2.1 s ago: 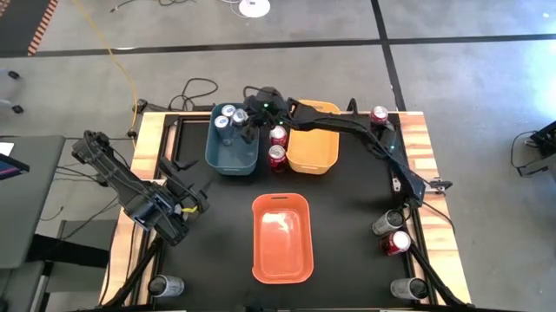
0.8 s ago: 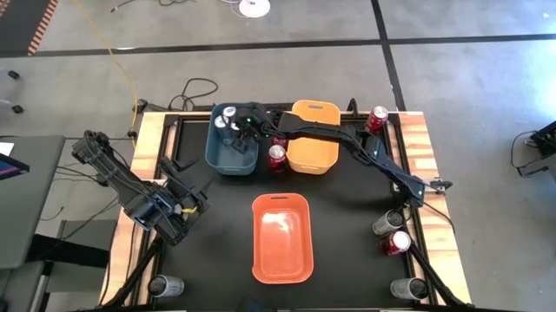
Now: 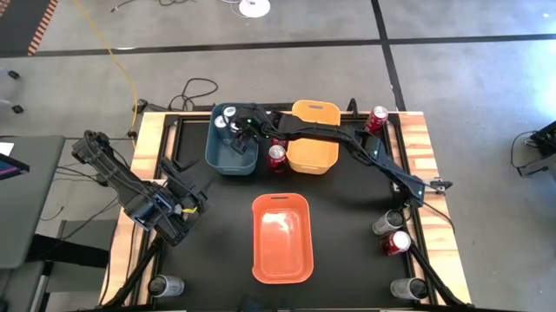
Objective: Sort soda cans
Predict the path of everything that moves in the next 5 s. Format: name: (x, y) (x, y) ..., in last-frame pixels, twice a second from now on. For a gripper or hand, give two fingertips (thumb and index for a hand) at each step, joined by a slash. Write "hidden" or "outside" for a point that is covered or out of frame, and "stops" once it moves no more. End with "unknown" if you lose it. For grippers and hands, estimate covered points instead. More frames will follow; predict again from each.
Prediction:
robot's left gripper: (200, 160)/(215, 178) (200, 161)/(215, 178) (200, 161)/(215, 178) (200, 162)/(214, 179) (200, 171)/(212, 190) (203, 192)/(213, 211) (206, 198)/(216, 217) (214, 191)/(226, 209) (213, 194)/(224, 211) (211, 193)/(223, 210) (214, 175)/(226, 191)
robot's right gripper: (231, 132)/(238, 122) (232, 135)/(239, 126) (233, 134)/(240, 123) (227, 126)/(236, 113) (238, 116)/(246, 101) (265, 129)/(271, 111) (323, 123)/(335, 109) (362, 105)/(378, 99) (368, 108)/(383, 104) (362, 106)/(377, 103) (366, 118)/(381, 112)

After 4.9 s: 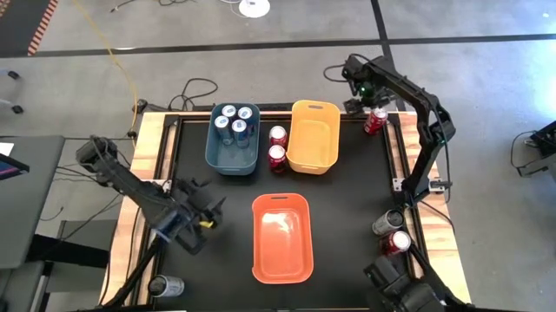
hand on the right: outside outside (386, 302)/(413, 305) outside outside outside (398, 310)/(421, 301) outside (391, 306)/(419, 304) outside outside
robot's left gripper: (213, 181)/(226, 197) (228, 170)/(236, 187) stops
robot's right gripper: (364, 114)/(379, 109) (368, 115)/(383, 110) (366, 111)/(382, 111) (367, 117)/(382, 116) (365, 118)/(381, 116) (362, 124)/(377, 121) (355, 114)/(366, 102) (364, 118)/(377, 109) (372, 115)/(388, 112) (364, 124)/(379, 121) (359, 129)/(373, 123)

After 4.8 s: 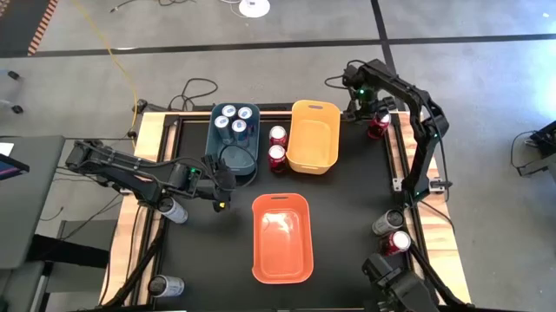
red soda can: (379, 125) (379, 125) (378, 125) (378, 125) (377, 125) (371, 123) (356, 126) (350, 126) stops
robot's left gripper: (230, 168)/(235, 187) (237, 168)/(239, 188) (237, 168)/(239, 188) (236, 168)/(239, 188) (237, 168)/(240, 188) (237, 164)/(241, 184) (235, 164)/(239, 183) (233, 164)/(237, 183) (233, 163)/(237, 182) (231, 157)/(237, 175) (232, 156)/(237, 175)
robot's right gripper: (363, 128)/(377, 124) (367, 119)/(374, 117) (380, 114)/(380, 114) (380, 120)/(380, 120) (376, 120)/(376, 120) (372, 114)/(372, 114) (368, 119)/(368, 119) (339, 118)/(347, 112) (330, 117)/(345, 111) (279, 130)/(289, 118) (271, 136)/(283, 123)

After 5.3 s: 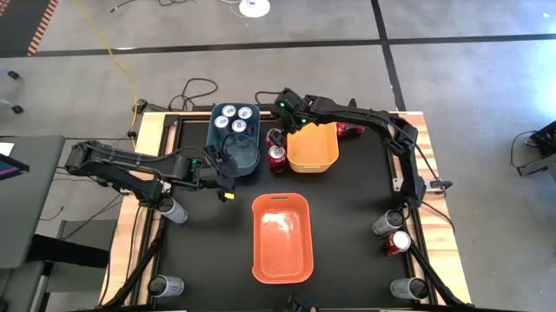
robot's right gripper: (269, 139)/(280, 126) (268, 130)/(279, 116) (267, 141)/(276, 124) (268, 140)/(279, 126) (268, 141)/(276, 130) (271, 135)/(277, 127) (281, 122)/(285, 117) (277, 134)/(282, 127) (273, 153)/(278, 141) (272, 159)/(276, 145) (270, 161)/(273, 147)

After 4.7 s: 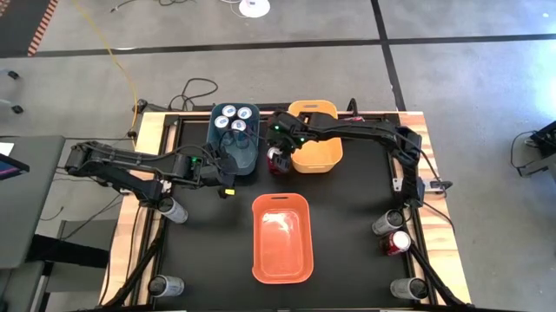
red soda can: (275, 160) (275, 159) (275, 159) (274, 158) (273, 157) (273, 157) (272, 157) (272, 152) (297, 123) (307, 119) (306, 123)
robot's right gripper: (270, 160)/(274, 146) (269, 161)/(274, 147) (271, 165)/(275, 145) (273, 163)/(277, 143) (267, 157)/(272, 137) (267, 159)/(272, 140) (268, 158)/(272, 143) (267, 156)/(270, 144) (294, 122)/(300, 110) (302, 116)/(311, 108) (301, 117)/(310, 109)

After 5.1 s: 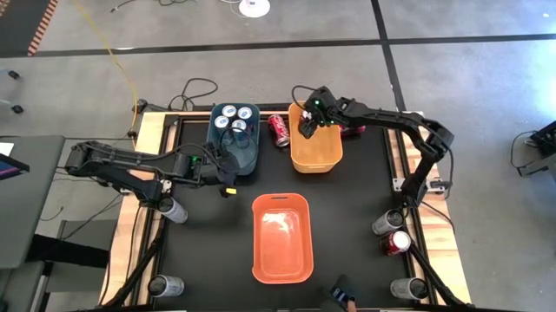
red soda can: (351, 127) (351, 127) (351, 127) (351, 127) (351, 127) (351, 127) (351, 127) (352, 127) (366, 147) (372, 156) (377, 162)
robot's right gripper: (301, 120)/(310, 112) (293, 119)/(306, 105) (312, 112)/(326, 97) (358, 104)/(380, 102) (355, 123)/(366, 122) (357, 126)/(361, 126) (348, 125)/(352, 125) (341, 120)/(344, 120) (355, 127)/(359, 126) (370, 144)/(374, 143) (372, 146)/(378, 145)

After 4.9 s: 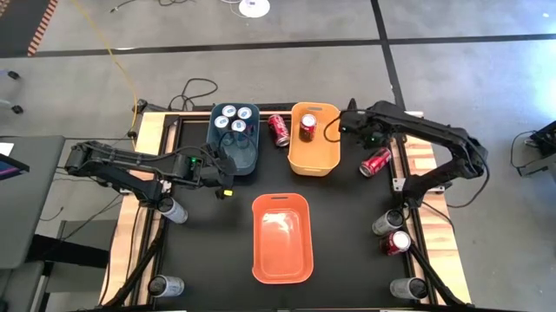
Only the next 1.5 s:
robot's right gripper: (373, 146)/(377, 145) (372, 159)/(387, 162) (369, 165)/(382, 173) (369, 164)/(383, 170)

